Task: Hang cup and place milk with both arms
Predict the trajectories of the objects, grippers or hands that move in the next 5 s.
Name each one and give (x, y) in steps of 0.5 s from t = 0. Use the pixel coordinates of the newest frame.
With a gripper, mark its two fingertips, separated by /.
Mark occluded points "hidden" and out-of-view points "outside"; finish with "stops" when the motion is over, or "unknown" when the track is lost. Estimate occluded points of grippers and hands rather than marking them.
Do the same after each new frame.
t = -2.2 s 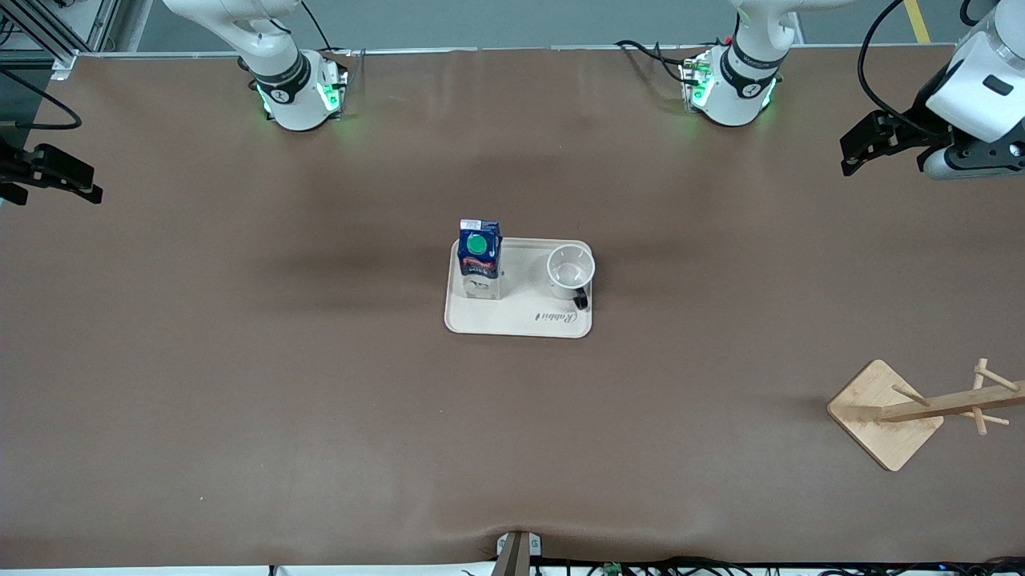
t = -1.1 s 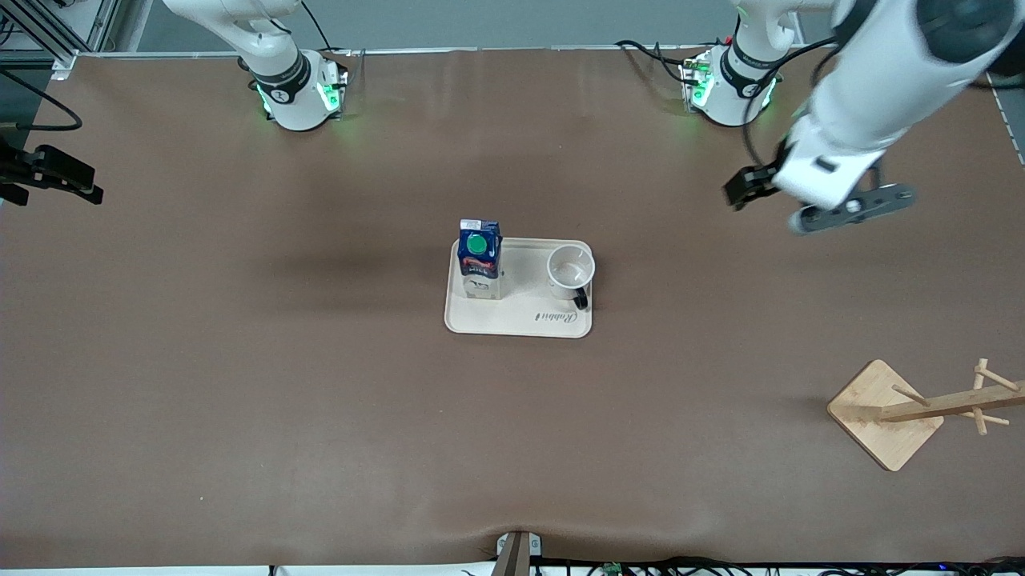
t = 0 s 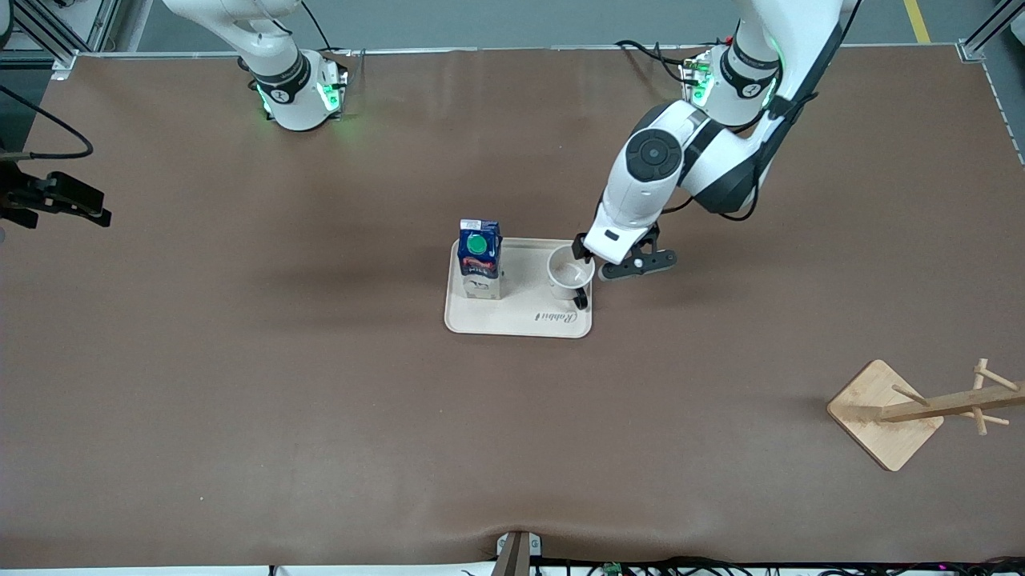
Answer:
blue and white milk carton: (479, 259) (479, 259) (479, 259) (479, 259) (479, 259) (479, 259) (479, 259) (479, 259) (471, 259) (462, 259) (453, 259)
white smiley mug: (570, 272) (570, 272) (570, 272) (566, 282) (572, 294) (639, 311) (748, 312) (866, 305) (905, 312) (931, 321) (958, 330)
robot's left gripper: (587, 258)/(630, 249) (578, 263)/(611, 257) (583, 268)/(595, 265) (582, 278)/(584, 277) (586, 288)/(589, 287) (654, 303)/(658, 303) (787, 315)/(791, 315) (903, 314)/(908, 315) (973, 312)/(978, 314) (975, 327)/(980, 330) (998, 339)/(1002, 341)
robot's right gripper: (41, 223)/(108, 220) (54, 232)/(119, 230) (71, 236)/(135, 232) (147, 269)/(200, 263) (257, 238)/(308, 242) (355, 229)/(406, 234) (425, 224)/(474, 229) (452, 231)/(499, 234) (458, 236)/(505, 237) (462, 241)/(495, 243) (427, 233)/(458, 242)

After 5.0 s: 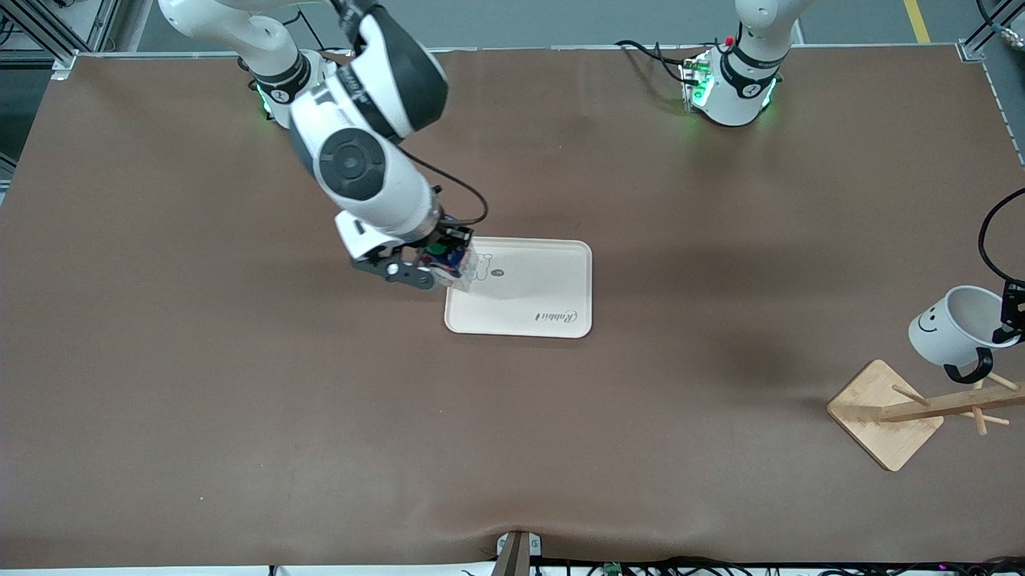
blue and white milk carton: (453, 259) (346, 272) (236, 280) (201, 282) (207, 277) stops
white smiley mug: (958, 330) (966, 333) (967, 344) (958, 394) (956, 395) (955, 387) (960, 371) (958, 383) (957, 388) (960, 380) (961, 373)
robot's left gripper: (998, 339)/(1002, 341) (1006, 341)/(1010, 343) (1007, 343)/(1014, 346) (993, 333)/outside (962, 296)/outside (915, 249)/(981, 258) (881, 239)/(946, 241) (872, 235)/(938, 237) (854, 212)/(923, 214) (832, 197)/(901, 200) (837, 193)/(907, 195)
robot's right gripper: (427, 233)/(458, 242) (314, 251)/(347, 257) (191, 270)/(221, 270) (160, 271)/(189, 270) (168, 268)/(196, 266) (164, 265)/(199, 265) (162, 266)/(204, 265) (162, 266)/(204, 265) (141, 267)/(186, 266) (129, 264)/(175, 262) (83, 276)/(135, 274)

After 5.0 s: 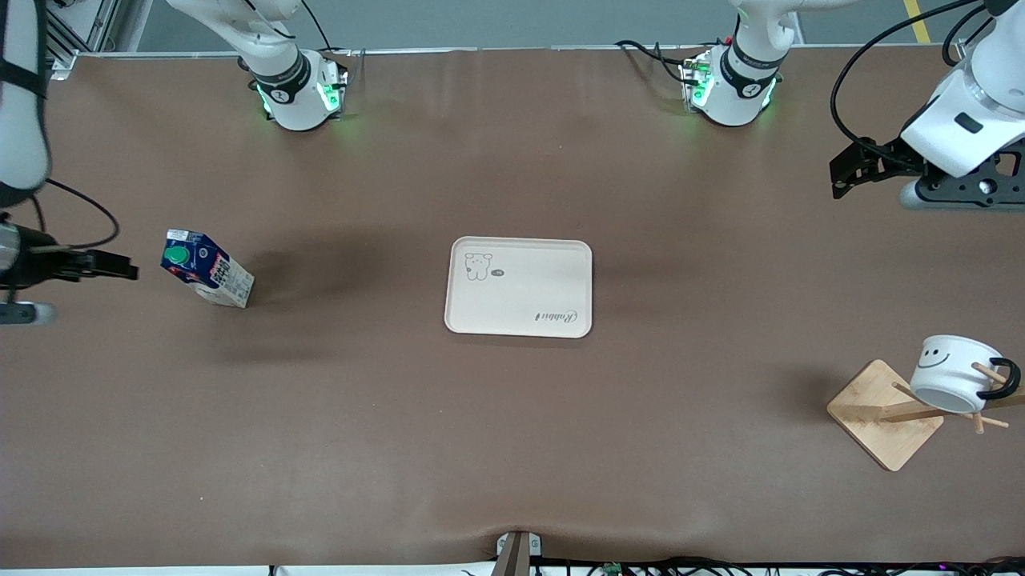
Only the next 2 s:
robot's left gripper: (837, 193)/(907, 195) (855, 179)/(924, 180) (850, 175)/(919, 178) (849, 176)/(918, 178) (857, 176)/(927, 178)
robot's right gripper: (83, 276)/(135, 274) outside/(55, 228) outside/(64, 163) (9, 168)/(79, 161) (7, 173)/(77, 168)

